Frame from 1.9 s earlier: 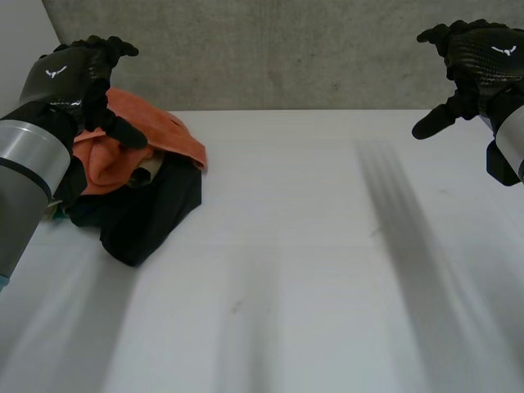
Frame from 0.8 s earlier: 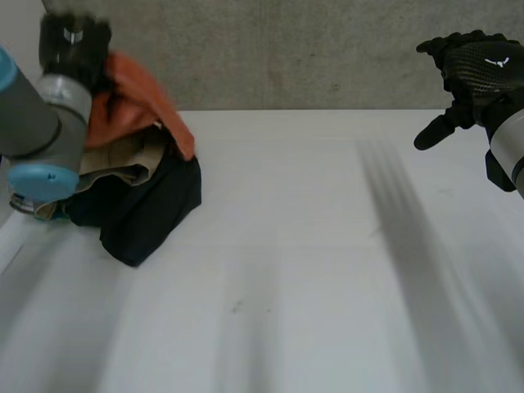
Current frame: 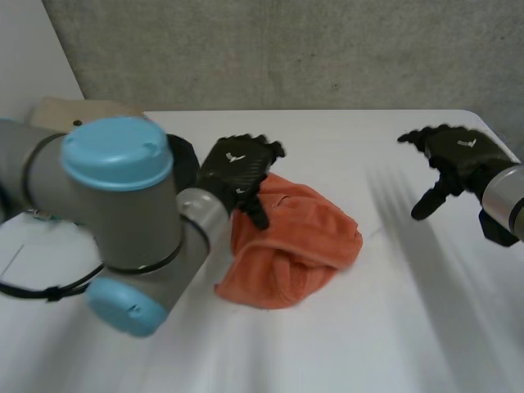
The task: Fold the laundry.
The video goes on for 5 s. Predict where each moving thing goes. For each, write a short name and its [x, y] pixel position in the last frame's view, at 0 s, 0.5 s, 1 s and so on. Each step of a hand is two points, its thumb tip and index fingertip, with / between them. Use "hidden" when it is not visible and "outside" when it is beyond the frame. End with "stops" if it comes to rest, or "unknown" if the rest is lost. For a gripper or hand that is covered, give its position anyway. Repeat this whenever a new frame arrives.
orange towel: [287, 242] [287, 241] [292, 176] [321, 181] [315, 151] [301, 151] [271, 154] [253, 155] [233, 139] [230, 156] [291, 220]
left robot hand: [264, 226]/[283, 154] [247, 264]/[253, 228] [222, 137]/[223, 113] [219, 114]/[225, 95] [211, 137]/[219, 115] [210, 132]/[220, 104] [220, 69]/[234, 42] [201, 16]/[216, 0] [168, 0]/[188, 0] outside [166, 175]/[175, 156]
right robot hand: [415, 215]/[400, 139] [379, 263]/[357, 199] [378, 170]/[368, 134] [394, 131]/[389, 108] [388, 138]/[378, 116] [398, 172]/[387, 121] [392, 219]/[386, 152] [361, 215]/[359, 159] [320, 192]/[318, 143] [343, 143]/[335, 119] [458, 158]/[446, 145]

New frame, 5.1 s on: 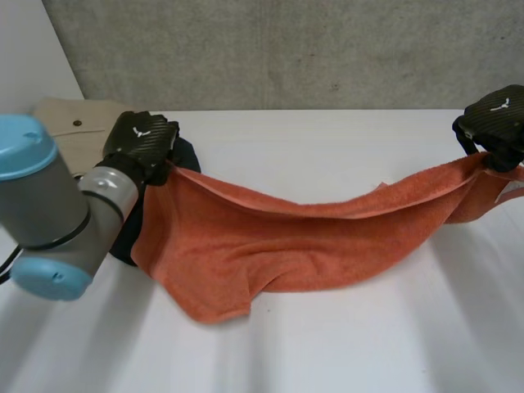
orange towel: [307, 235] [315, 20] [334, 123] [353, 225] [356, 258] [349, 244] [340, 233] [337, 231] [327, 219] [360, 239] [342, 198]
left robot hand: [166, 175]/[175, 156] outside outside [175, 223]/[195, 201] [180, 204]/[198, 183] [188, 173]/[202, 153] [183, 164]/[194, 146] [185, 170]/[196, 158] [180, 172]/[193, 156] [143, 210]/[160, 182] [166, 189]/[179, 165]
right robot hand: [486, 164]/[473, 153] outside outside [509, 224]/[472, 192] [476, 263]/[441, 217] [421, 328]/[390, 258] [421, 330]/[402, 278] [438, 308]/[420, 267] [468, 244]/[453, 218] outside outside

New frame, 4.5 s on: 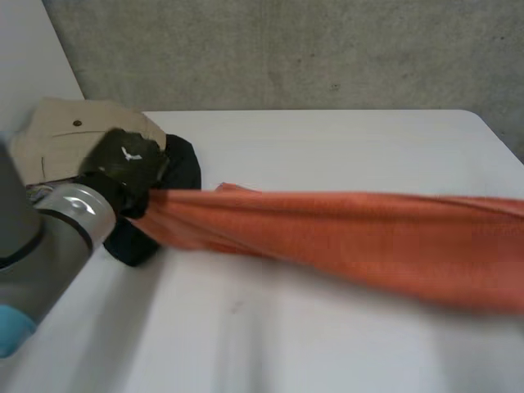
orange towel: [360, 239] [342, 198] [323, 157] [337, 244] [344, 219] [346, 219] [343, 217] [338, 217] [337, 217] [337, 217] [368, 219]
left robot hand: [143, 210]/[160, 182] [166, 189]/[179, 165] [188, 168]/[199, 147] [156, 301]/[184, 270] [211, 175]/[225, 156] [209, 164]/[229, 127] [203, 197]/[224, 136] [188, 197]/[210, 124] [194, 196]/[215, 118] [196, 200]/[217, 123] [193, 200]/[214, 122]
right robot hand: outside outside [481, 165]/[474, 151] [522, 270]/[519, 228] [481, 180]/[469, 159] [499, 174]/[478, 111] [516, 229]/[501, 201] outside [516, 242]/[502, 195] [516, 240]/[510, 216] outside

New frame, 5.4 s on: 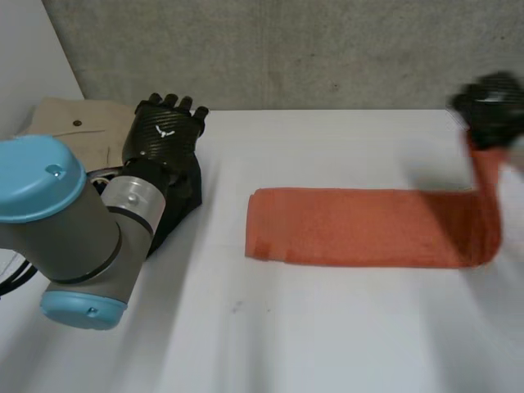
orange towel: [385, 223] [329, 225] [312, 226] [299, 227] [300, 230] [299, 230] [307, 222] [362, 187] [460, 156] [491, 165] [491, 165]
left robot hand: [182, 193]/[204, 111] [185, 206]/[205, 123] [189, 199]/[210, 117] [215, 191]/[237, 109] [262, 238]/[274, 165] [280, 235]/[311, 161] [314, 225]/[374, 148] [314, 229]/[374, 150] [317, 227]/[380, 145] [280, 212]/[332, 131] [123, 137]/[132, 68]
right robot hand: [477, 144]/[463, 121] [329, 237]/[286, 176] [306, 248]/[266, 203] [307, 243]/[275, 197] [341, 243]/[322, 178] [353, 264]/[339, 200] [338, 260]/[327, 198] [376, 203]/[371, 169] [471, 167]/[472, 139] outside [440, 199]/[410, 129]

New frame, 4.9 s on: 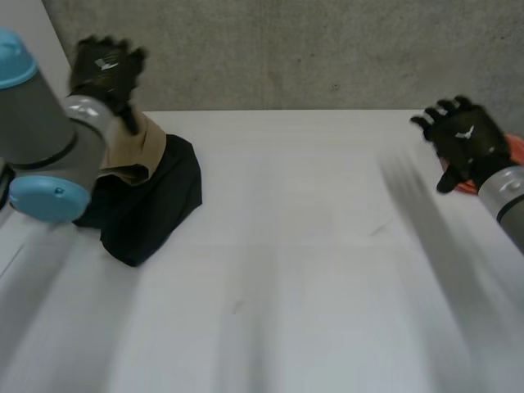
khaki shorts: [86, 151] [92, 152] [243, 208] [301, 231] [300, 231] [300, 231] [302, 230] [312, 226] [320, 225] [320, 238] [320, 246]
black garment: [131, 190] [131, 190] [129, 184] [129, 182] [93, 162] [73, 157] [78, 168] stops
left robot hand: [134, 132]/[143, 53] [80, 157]/[86, 127] [259, 204]/[281, 140] [240, 202]/[264, 136] [123, 174]/[136, 133] [127, 180]/[144, 137] [192, 205]/[223, 146] [245, 228]/[272, 174] [278, 244]/[302, 193] [237, 236]/[256, 177] [216, 237]/[232, 177]
right robot hand: [441, 189]/[413, 120] [432, 237]/[399, 169] [451, 197]/[429, 115] [395, 232]/[363, 156] [358, 272]/[318, 205] [377, 274]/[339, 202] [393, 259]/[359, 184] [368, 194]/[343, 148] [349, 149]/[333, 122] [353, 182]/[342, 134] [352, 190]/[344, 150]

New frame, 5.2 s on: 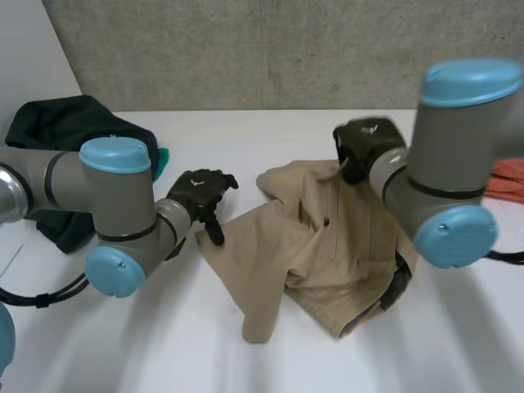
khaki shorts: [319, 246] [333, 240] [341, 239] [344, 241] [329, 143] [337, 151] [345, 199] [339, 196] [334, 194] [325, 202] [313, 219]
left robot hand: [219, 243]/[236, 186] [226, 245]/[239, 210] [232, 292]/[253, 234] [245, 282]/[260, 238] [182, 112]/[197, 93] [194, 108]/[209, 84] [228, 165]/[240, 135] [220, 155]/[231, 128] [211, 146]/[222, 121] [205, 127]/[214, 92] [199, 101]/[207, 48]
right robot hand: [349, 178]/[341, 160] [390, 170]/[380, 151] [394, 166]/[385, 147] [391, 175]/[382, 157] outside [426, 106]/[418, 85] [422, 114]/[414, 93] [416, 126]/[407, 105] [410, 138]/[399, 118] [403, 131]/[393, 96] [395, 111]/[388, 52]

